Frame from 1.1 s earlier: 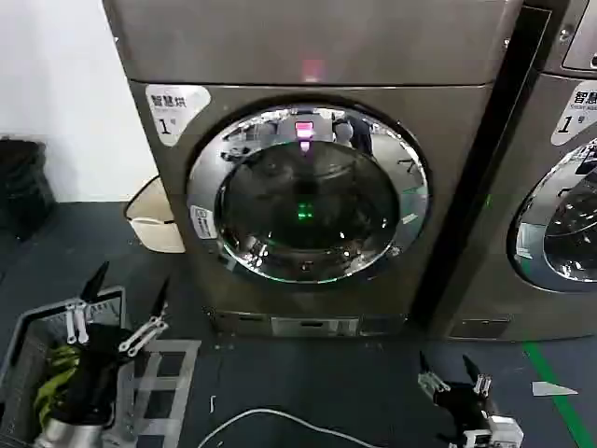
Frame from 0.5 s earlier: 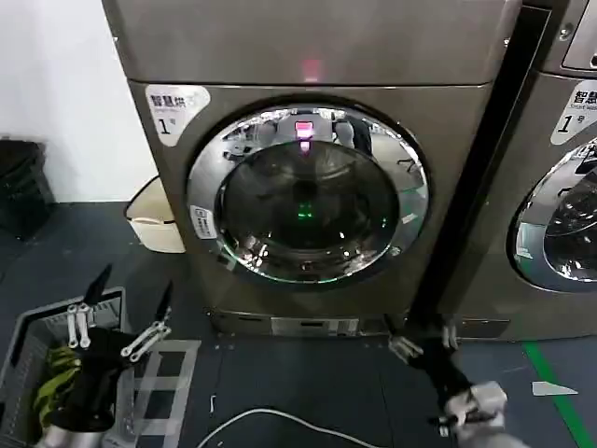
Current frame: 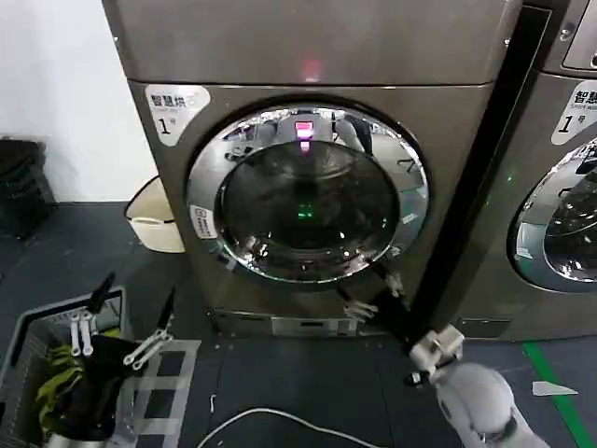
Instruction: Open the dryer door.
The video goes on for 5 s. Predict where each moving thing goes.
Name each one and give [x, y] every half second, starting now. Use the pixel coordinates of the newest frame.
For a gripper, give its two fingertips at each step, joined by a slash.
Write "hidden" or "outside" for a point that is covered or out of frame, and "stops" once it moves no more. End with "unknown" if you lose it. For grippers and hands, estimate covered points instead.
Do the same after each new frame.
round chrome and glass dryer door: [308, 195] [308, 195] [308, 195] [308, 195] [308, 195] [305, 210] [302, 225] [307, 246] [316, 261] [336, 281] [396, 299]
robot's left gripper: [117, 274]/[173, 288] [120, 281]/[175, 294] [119, 286]/[175, 300] [120, 286]/[176, 300] [120, 287]/[177, 301] [114, 287]/[170, 300] [103, 280]/[156, 293] [109, 262]/[161, 277] [188, 247]/[227, 273] [251, 255]/[283, 289] [307, 269]/[334, 307]
robot's right gripper: [322, 271]/[351, 250] [282, 250]/[308, 227] [240, 241]/[265, 216] [208, 239]/[233, 212] [183, 245]/[206, 217] [181, 277]/[198, 242] [226, 335]/[226, 290] [315, 415]/[293, 357] [400, 376]/[413, 320] outside outside

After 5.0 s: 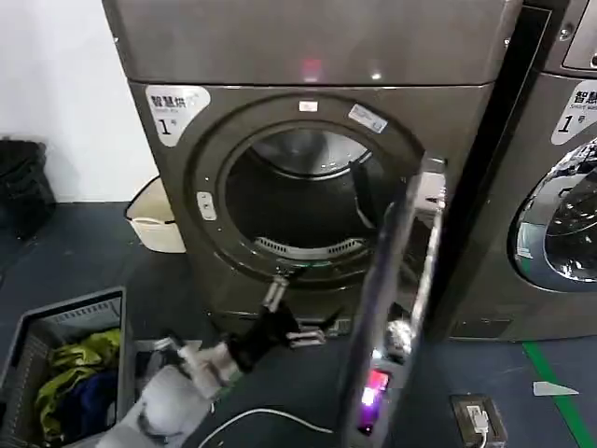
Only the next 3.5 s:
round chrome and glass dryer door: [396, 299] [454, 285] [512, 272] [537, 266] [539, 264] stops
robot's left gripper: [307, 269]/[334, 307] [385, 271]/[408, 315] [458, 270]/[477, 316] [492, 253]/[513, 297] [462, 269]/[483, 312] [379, 295]/[397, 341] [258, 314]/[260, 349] [159, 317]/[138, 332]

